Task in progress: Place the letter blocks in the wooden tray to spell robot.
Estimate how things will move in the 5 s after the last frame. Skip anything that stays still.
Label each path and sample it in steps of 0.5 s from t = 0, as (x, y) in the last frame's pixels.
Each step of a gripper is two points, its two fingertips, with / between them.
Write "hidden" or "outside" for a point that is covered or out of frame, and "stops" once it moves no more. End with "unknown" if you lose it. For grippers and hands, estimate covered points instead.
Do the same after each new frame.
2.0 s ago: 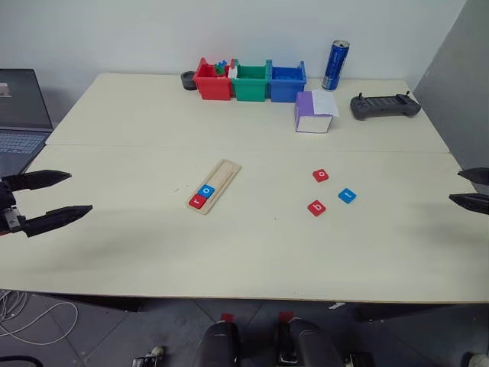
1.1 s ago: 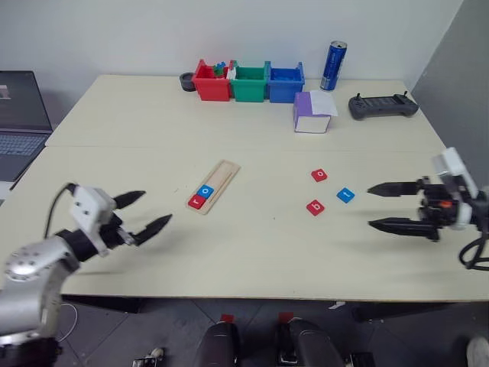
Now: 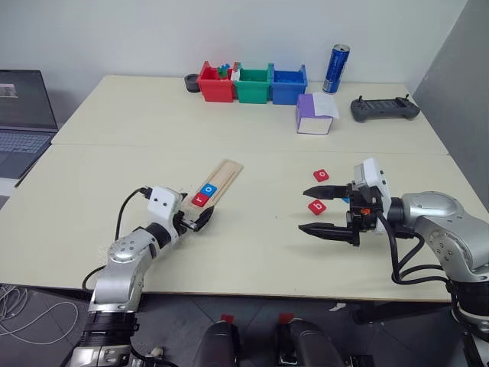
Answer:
wooden tray: (215, 187) (215, 187) (215, 187) (217, 192) (230, 217) (254, 224) (263, 226) stops
red letter r block: (198, 201) (198, 201) (198, 201) (199, 205) (206, 223) (229, 223) (237, 221) stops
blue letter o block: (207, 190) (207, 190) (207, 190) (209, 195) (220, 217) (243, 222) (252, 222) stops
left gripper: (187, 193)/(214, 206) (188, 196)/(214, 207) (191, 193)/(216, 204) (194, 196)/(217, 209) (203, 214)/(214, 237) (229, 213)/(230, 240) (238, 211)/(236, 239) (237, 210)/(236, 237) (238, 203)/(237, 231) (221, 189)/(221, 219) (189, 193)/(188, 225)
right gripper: (303, 193)/(298, 226) (303, 196)/(298, 229) (300, 196)/(295, 230) (299, 198)/(294, 232) (310, 201)/(302, 236) (314, 204)/(305, 239) (316, 203)/(306, 237) (318, 202)/(307, 236) (318, 202)/(307, 236) (324, 203)/(313, 237) (333, 204)/(322, 237)

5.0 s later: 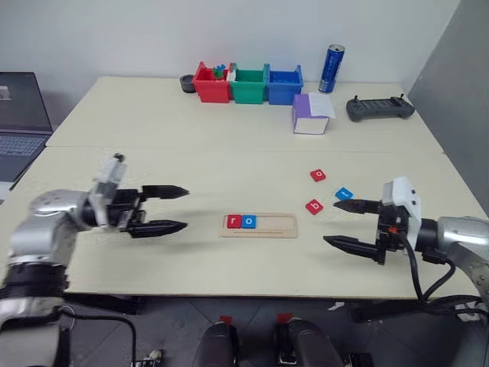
red letter b block: (316, 207) (316, 207) (316, 207) (316, 207) (316, 207) (316, 207) (316, 207) (318, 209) (322, 210) (341, 232) (339, 232)
left gripper: (189, 193)/(188, 225) (185, 208)/(182, 242) (184, 209)/(181, 244) (189, 213)/(186, 249) (189, 204)/(190, 238) (189, 207)/(188, 242) (176, 196)/(178, 232) (175, 198)/(176, 233) (173, 199)/(174, 232) (176, 196)/(176, 229) (173, 195)/(173, 228)
right gripper: (333, 204)/(322, 237) (354, 183)/(336, 204) (348, 177)/(327, 192) (327, 187)/(306, 202) (322, 189)/(300, 203) (322, 199)/(299, 210) (323, 200)/(300, 212) (327, 203)/(307, 212) (330, 206)/(315, 213) (348, 227)/(332, 233) (365, 208)/(349, 236)

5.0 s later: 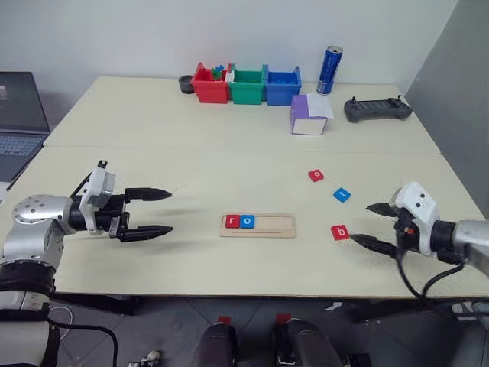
red letter b block: (339, 232) (339, 233) (339, 234) (316, 221) (273, 222) (267, 221) (262, 221) (258, 222) stops
left gripper: (173, 195)/(173, 228) (169, 199)/(170, 233) (162, 202)/(164, 238) (160, 202)/(162, 238) (160, 208)/(162, 245) stops
right gripper: (365, 208)/(349, 236) (351, 214)/(346, 240) (341, 224)/(341, 242) (315, 213)/(316, 230) (273, 213)/(274, 229) (267, 212)/(268, 229) (262, 212)/(263, 229) (257, 213)/(258, 230) stops

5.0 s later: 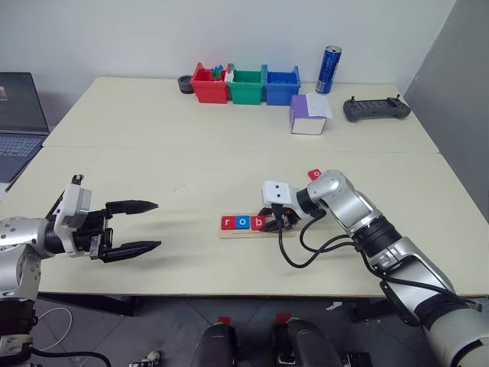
red letter o block: (318, 175) (318, 175) (318, 175) hidden (312, 174) (312, 174) (312, 174) (330, 179) (328, 221) (325, 230) (327, 230)
left gripper: (158, 206)/(161, 242) (158, 206)/(161, 242) (160, 207)/(162, 244) (160, 207)/(163, 244) (159, 202)/(161, 239) (164, 202)/(167, 238) (161, 203)/(164, 239) (162, 198)/(166, 233) (161, 196)/(164, 230) (158, 196)/(161, 231) (152, 200)/(155, 235)
right gripper: (258, 213)/(259, 230) (258, 213)/(259, 230) (259, 212)/(260, 229) (257, 186)/(260, 216) (342, 157)/(320, 172) (327, 155)/(309, 171) (317, 168)/(300, 177) (336, 174)/(319, 182) (345, 206)/(325, 214) (346, 204)/(328, 218) (328, 218)/(323, 240)

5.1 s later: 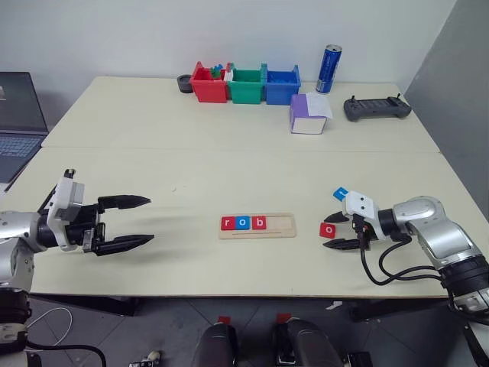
red letter o block: (327, 230) (319, 226) (279, 220) (274, 222) (269, 222) stops
blue letter t block: (338, 193) (338, 193) hidden hidden hidden hidden (343, 195) (338, 193) (340, 192) (349, 195) (344, 221)
left gripper: (151, 201)/(154, 236) (148, 200)/(152, 236) (152, 204)/(155, 241) (152, 202)/(156, 239) (150, 202)/(154, 239) (150, 201)/(154, 238) (152, 198)/(155, 234) (156, 196)/(159, 232) (160, 193)/(162, 229) (164, 191)/(166, 226) (169, 190)/(171, 224)
right gripper: (324, 221)/(322, 245) (318, 218)/(319, 235) (277, 212)/(278, 229) (271, 213)/(272, 229) (266, 214)/(267, 230) (267, 205)/(267, 223) (290, 174)/(282, 197) (357, 180)/(337, 190) (345, 183)/(329, 192) (356, 190)/(338, 195) (354, 211)/(335, 216)

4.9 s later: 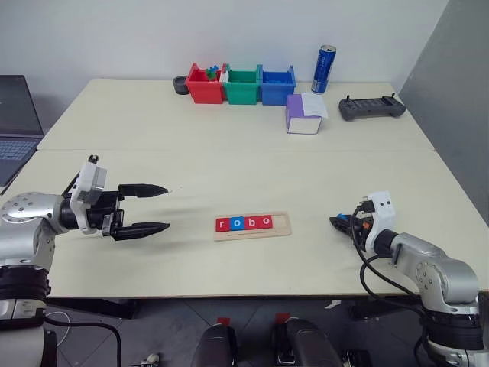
blue letter t block: (342, 220) (349, 222) (349, 222) (348, 222) (348, 222) (347, 223) (345, 223) (336, 224) (327, 224) (322, 224) (321, 224)
right gripper: (348, 215)/(329, 219) (368, 202)/(352, 210) (357, 215)/(340, 222) (355, 215)/(336, 223) (354, 214)/(335, 223) (352, 215)/(336, 224) (349, 214)/(335, 225) (338, 214)/(329, 232) (327, 214)/(323, 239) (320, 214)/(320, 243) (319, 213)/(320, 235)

